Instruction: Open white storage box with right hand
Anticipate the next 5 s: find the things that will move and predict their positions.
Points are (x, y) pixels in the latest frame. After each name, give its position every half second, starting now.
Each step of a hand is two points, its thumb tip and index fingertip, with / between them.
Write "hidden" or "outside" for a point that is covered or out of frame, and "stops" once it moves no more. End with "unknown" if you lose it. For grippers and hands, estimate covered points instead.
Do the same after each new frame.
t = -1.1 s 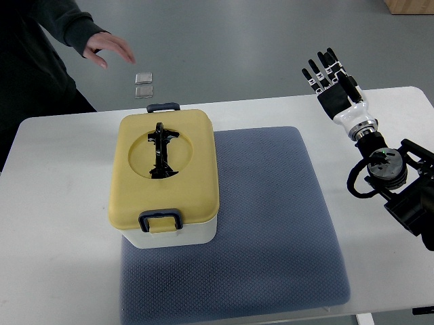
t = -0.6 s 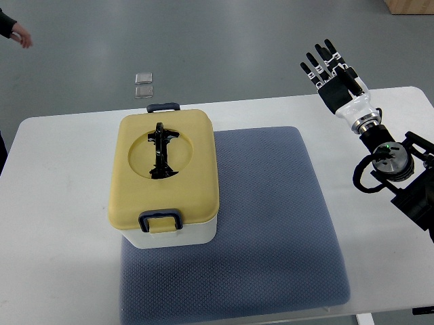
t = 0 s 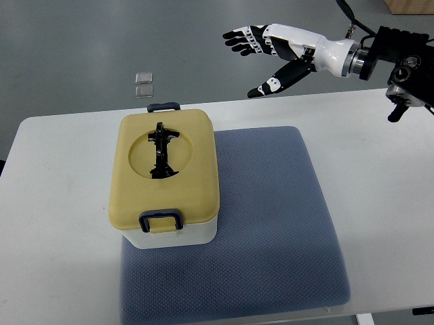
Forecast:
yellow lid with black handle: (164, 168) (164, 168) (164, 168) (163, 167) (161, 166) (151, 121) (258, 111) (290, 137) (290, 170) (277, 195) (274, 201)
right robot hand: (248, 95)/(224, 36) (206, 118)/(155, 64) (187, 141)/(137, 93) (162, 142)/(128, 111) (138, 144)/(118, 129) (143, 88)/(129, 78) (248, 78)/(231, 69) (285, 109)/(269, 100) (288, 146)/(273, 138) (271, 176)/(254, 160) (282, 189)/(249, 142)

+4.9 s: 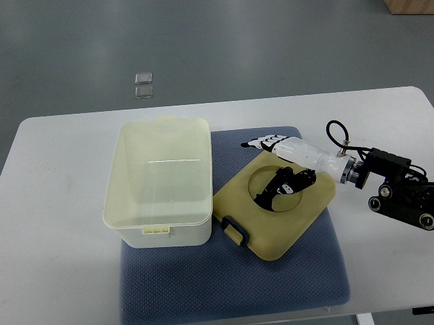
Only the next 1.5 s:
right robot hand: (274, 192)/(241, 145) (315, 175)/(282, 128) (303, 69)/(308, 23) (332, 48)/(326, 20)

